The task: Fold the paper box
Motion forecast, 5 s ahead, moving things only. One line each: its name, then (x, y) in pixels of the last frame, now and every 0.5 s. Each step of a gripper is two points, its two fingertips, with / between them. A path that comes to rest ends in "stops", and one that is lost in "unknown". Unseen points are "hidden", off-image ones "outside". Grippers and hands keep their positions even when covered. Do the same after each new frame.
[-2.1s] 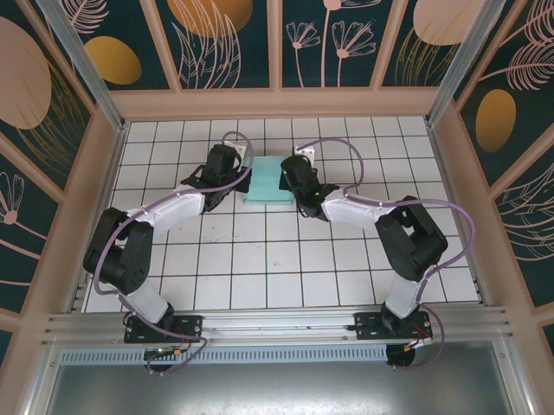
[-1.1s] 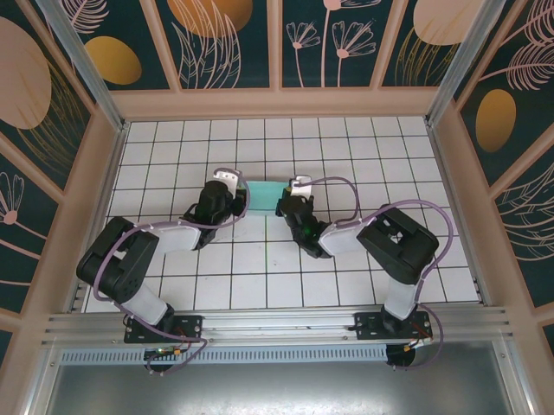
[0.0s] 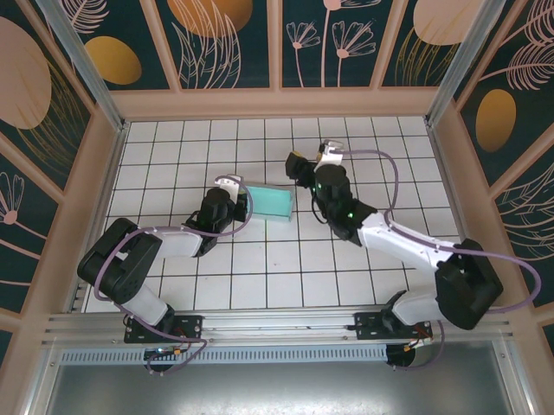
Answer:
robot's left gripper: (242, 193)/(243, 193) (231, 197)/(249, 202) (224, 180)/(249, 183) (231, 198)/(246, 196) (238, 207)/(251, 204) (236, 203)/(248, 199) (239, 206)/(246, 203) (240, 205)/(244, 203) (236, 204)/(239, 201) stops
robot's right gripper: (294, 154)/(317, 158) (279, 176)/(301, 178) (278, 197)/(299, 198) (280, 200)/(301, 200) (291, 194)/(310, 197) (291, 192)/(306, 198) (291, 197)/(305, 205) (285, 199)/(297, 209) (283, 199)/(294, 210) (278, 196)/(288, 206) (273, 191)/(280, 200)

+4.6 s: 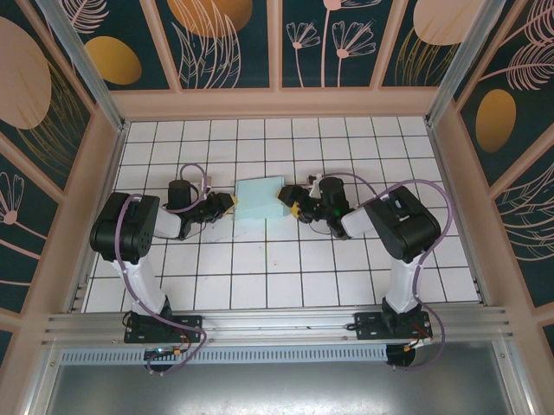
light blue paper box: (261, 198) (260, 196) (265, 192) (272, 187) (283, 177) (290, 175) (291, 176) (289, 180) (290, 179) (288, 177) (286, 174)
robot's left gripper: (234, 203)/(236, 201) (234, 203)/(236, 201) (226, 202)/(236, 194) (226, 177)/(250, 187) (233, 171)/(259, 196) (252, 175)/(267, 198) (256, 171)/(269, 190) (261, 171)/(271, 186) (262, 176)/(268, 186) (263, 180)/(269, 189) (258, 180)/(265, 190)
robot's right gripper: (277, 195)/(287, 206) (273, 191)/(279, 199) (275, 193)/(279, 199) (287, 183)/(291, 190) (303, 174)/(305, 181) (310, 174)/(311, 181) (312, 176)/(313, 183) (310, 180)/(310, 187) (311, 181)/(311, 187) (312, 179)/(313, 190) (327, 181)/(339, 188)

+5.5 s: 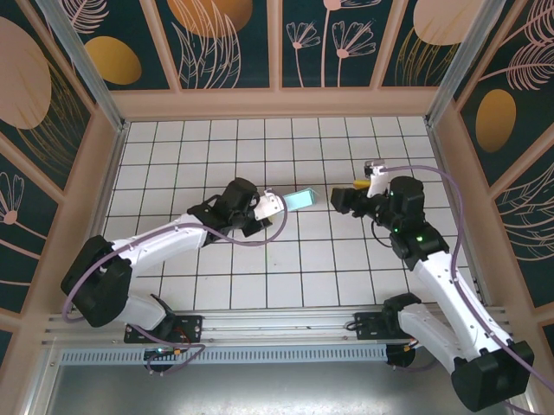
light blue paper box: (291, 201) (287, 217) (285, 227) (285, 227) (285, 226) (286, 225) (287, 225) (287, 225) (288, 226) (285, 228) (281, 229)
robot's left gripper: (263, 206)/(268, 217) (257, 228)/(261, 239) (258, 228)/(262, 239) (258, 228)/(262, 239) (258, 228)/(262, 239) (260, 227)/(264, 238) (261, 227)/(265, 237) (261, 227)/(265, 237) (261, 226)/(266, 238) (258, 214)/(271, 238) (238, 199)/(260, 215)
robot's right gripper: (333, 188)/(353, 183) (316, 207)/(329, 196) (311, 216)/(315, 211) (310, 214)/(313, 211) (311, 214)/(311, 214) (311, 213)/(311, 213) (310, 212)/(311, 212) (311, 215)/(311, 215) (311, 215)/(311, 215) (307, 218)/(307, 218) (305, 218)/(305, 218)

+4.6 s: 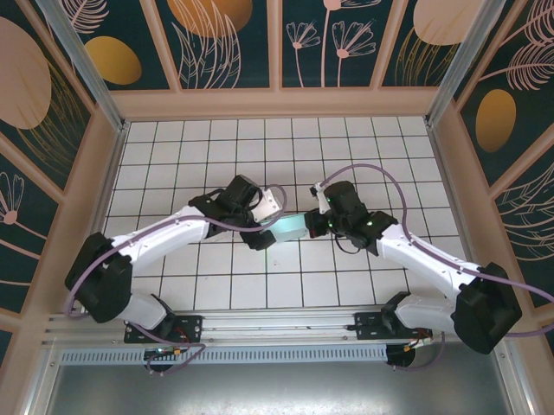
robot's left gripper: (257, 213)/(271, 237) (235, 200)/(256, 214) (237, 217)/(250, 221) (244, 224)/(249, 226) (246, 226)/(247, 227) (249, 226)/(249, 226) (251, 224)/(251, 224) (253, 235)/(253, 235) (258, 233)/(258, 233) (252, 232)/(271, 231) (241, 225)/(260, 220)
robot's right gripper: (307, 218)/(307, 218) (305, 218)/(305, 218) (305, 218)/(305, 218) (304, 217)/(304, 217) (304, 217)/(304, 217) (304, 217)/(304, 217) (304, 217)/(305, 217) (305, 224)/(306, 224) (296, 215)/(310, 208) (296, 221)/(310, 218) (296, 222)/(310, 220)

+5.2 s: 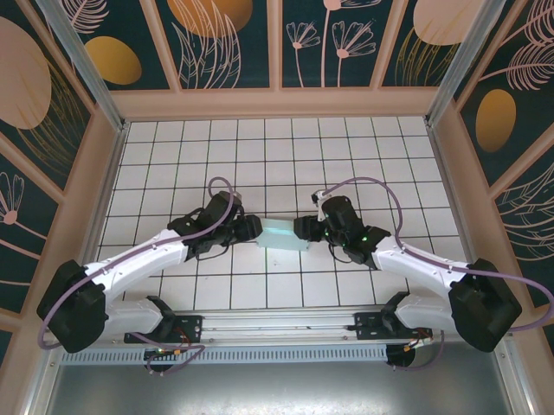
robot's left gripper: (244, 230)/(257, 227) (252, 230)/(260, 228) (254, 229)/(262, 227) (252, 228)/(264, 225) (250, 216)/(266, 213) (258, 221)/(261, 220) (250, 197)/(277, 196) (220, 209)/(248, 205) (207, 218)/(236, 213) (202, 223)/(230, 217) (202, 231)/(228, 222)
robot's right gripper: (296, 222)/(310, 220) (294, 220)/(312, 217) (310, 225)/(312, 225) (304, 222)/(319, 224) (305, 222)/(314, 223) (311, 217)/(312, 218) (295, 214)/(315, 208) (273, 226)/(282, 204) (268, 230)/(270, 219) (270, 214)/(272, 203) (278, 199)/(280, 187)

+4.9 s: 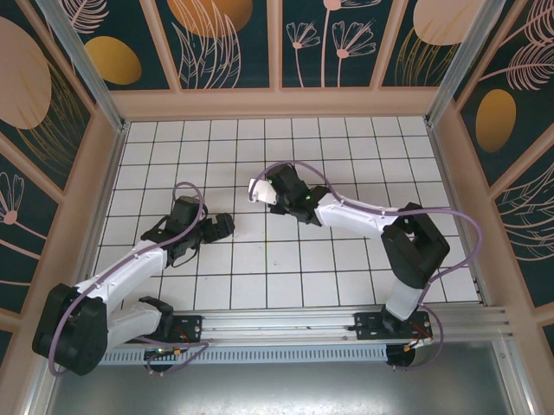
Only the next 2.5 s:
robot's left gripper: (202, 232)/(228, 223) (201, 226)/(228, 219) (168, 183)/(202, 182) (137, 203)/(170, 197) (146, 195)/(176, 190) (149, 190)/(179, 186)
robot's right gripper: (274, 195)/(277, 184) (267, 208)/(277, 178) (328, 180)/(357, 169) (372, 197)/(401, 200) (369, 190)/(397, 191) (369, 189)/(397, 191)

